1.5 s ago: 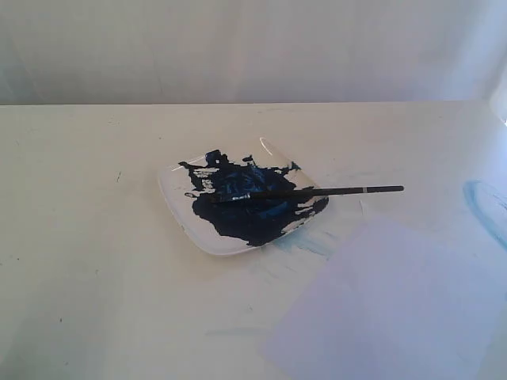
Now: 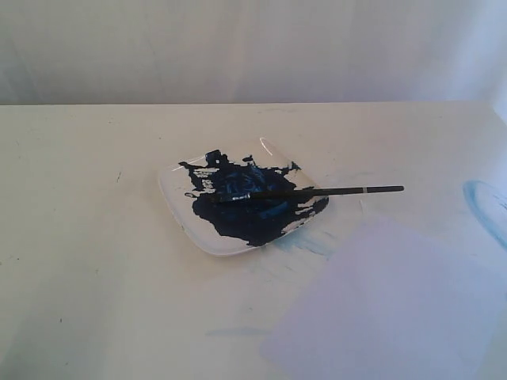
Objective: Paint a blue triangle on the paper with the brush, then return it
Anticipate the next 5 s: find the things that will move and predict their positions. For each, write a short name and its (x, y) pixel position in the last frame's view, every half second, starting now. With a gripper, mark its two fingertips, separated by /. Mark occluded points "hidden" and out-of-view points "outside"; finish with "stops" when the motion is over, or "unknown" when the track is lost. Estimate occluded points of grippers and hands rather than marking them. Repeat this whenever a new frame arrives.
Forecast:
black paintbrush: (307, 194) (307, 194) (307, 194) (307, 194) (307, 194) (307, 194) (307, 194) (307, 192) (308, 188) (309, 180) (311, 173)
robot's right gripper: outside (486, 189)/(486, 189) (368, 182)/(368, 182) (342, 174)/(349, 197) (339, 166)/(344, 194) (338, 178)/(343, 206) (338, 169)/(340, 196) (341, 172)/(343, 199) (341, 173)/(343, 200) (337, 174)/(338, 189) (337, 175)/(338, 183)

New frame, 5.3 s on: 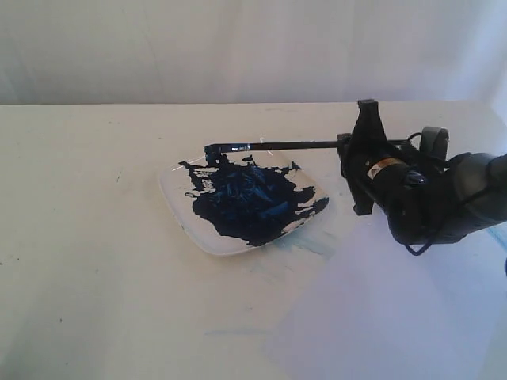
black paintbrush: (303, 146) (301, 101) (276, 93) (267, 106) (257, 119) (251, 102) (252, 112) (251, 106) (253, 112) (258, 63) (384, 12)
robot's right gripper: (341, 143)/(341, 150) (345, 35)/(350, 41) (287, 35)/(296, 37) (255, 89)/(263, 89) (251, 86)/(260, 85) (245, 73)/(254, 73) (249, 91)/(257, 92) (245, 82)/(254, 82) (247, 85)/(255, 83) (243, 45)/(252, 44) outside

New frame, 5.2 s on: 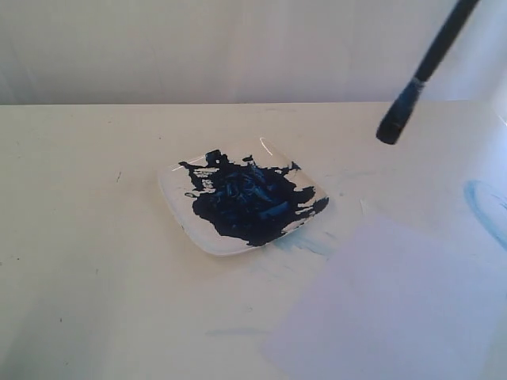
black paintbrush: (467, 4) (478, 36) (490, 69) (501, 101) (465, 74) (443, 80) (405, 91) (457, 104) (491, 108) (503, 131) (448, 133)
robot's left gripper: outside outside outside outside outside outside outside (55, 190)/(56, 191) (297, 342)/(300, 345) (313, 358)/(315, 360) (301, 343)/(303, 345)
robot's right gripper: outside outside outside outside outside outside outside (474, 4)/(482, 8) (505, 27)/outside outside (453, 80)/(462, 81)

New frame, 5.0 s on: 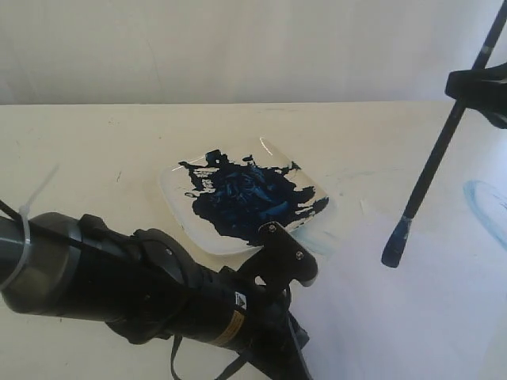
black paintbrush: (448, 133) (420, 139) (413, 131) (407, 138) (408, 141) (412, 140) (413, 139) (414, 138) (414, 138) (426, 121) (429, 116)
robot's left gripper: (301, 343)/(303, 345) (295, 346)/(298, 349) (295, 348)/(297, 350) (287, 344)/(290, 347) (279, 332)/(282, 334) (346, 354)/(348, 357) outside outside outside outside outside
robot's right gripper: (453, 80)/(462, 81) (415, 94)/(423, 93) (405, 95)/(412, 94) (399, 105)/(406, 104) (399, 104)/(406, 103) (407, 103)/(414, 103) (409, 101)/(416, 101) (409, 101)/(416, 101) (409, 101)/(416, 101) (423, 82)/(431, 81) (425, 79)/(433, 79)

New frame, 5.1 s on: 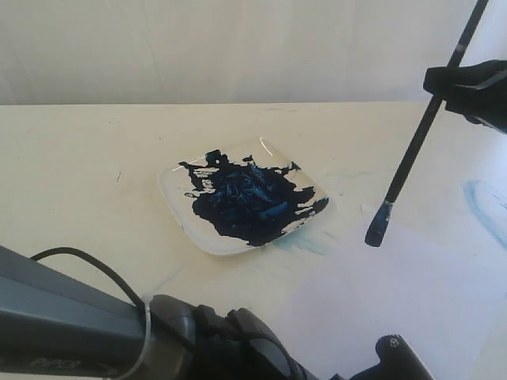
black paintbrush: (429, 116) (429, 116) (429, 116) (429, 116) (428, 116) (430, 117) (422, 126) (407, 140) (390, 155) (374, 170) (383, 173)
robot's left gripper: outside outside outside outside (336, 337)/(338, 340) (287, 334)/(289, 337) (282, 340)/(284, 343) (284, 344)/(286, 346) stops
robot's right gripper: (425, 79)/(433, 79) (425, 79)/(433, 79) (425, 79)/(433, 79) (424, 79)/(432, 78) (423, 78)/(431, 78) (426, 78)/(434, 78) (414, 95)/(421, 95) (389, 93)/(397, 90) (364, 127)/(371, 123) (360, 142)/(366, 138) (367, 144)/(374, 140)

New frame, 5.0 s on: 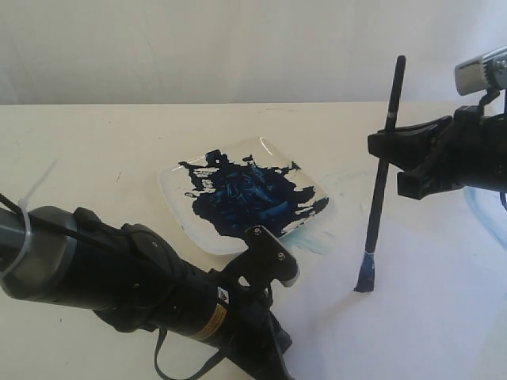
black paintbrush: (383, 173) (393, 179) (404, 179) (424, 170) (407, 168) (390, 165) (372, 180) (369, 180) (370, 181) (371, 186) (371, 190)
robot's right gripper: (367, 144)/(374, 140) (378, 149)/(385, 145) (384, 150)/(392, 146) (416, 140)/(425, 137) (419, 117)/(428, 113) (360, 146)/(368, 140) (352, 156)/(359, 150) (349, 155)/(356, 150) (352, 155)/(360, 150) (353, 158)/(360, 154) (352, 170)/(360, 165)

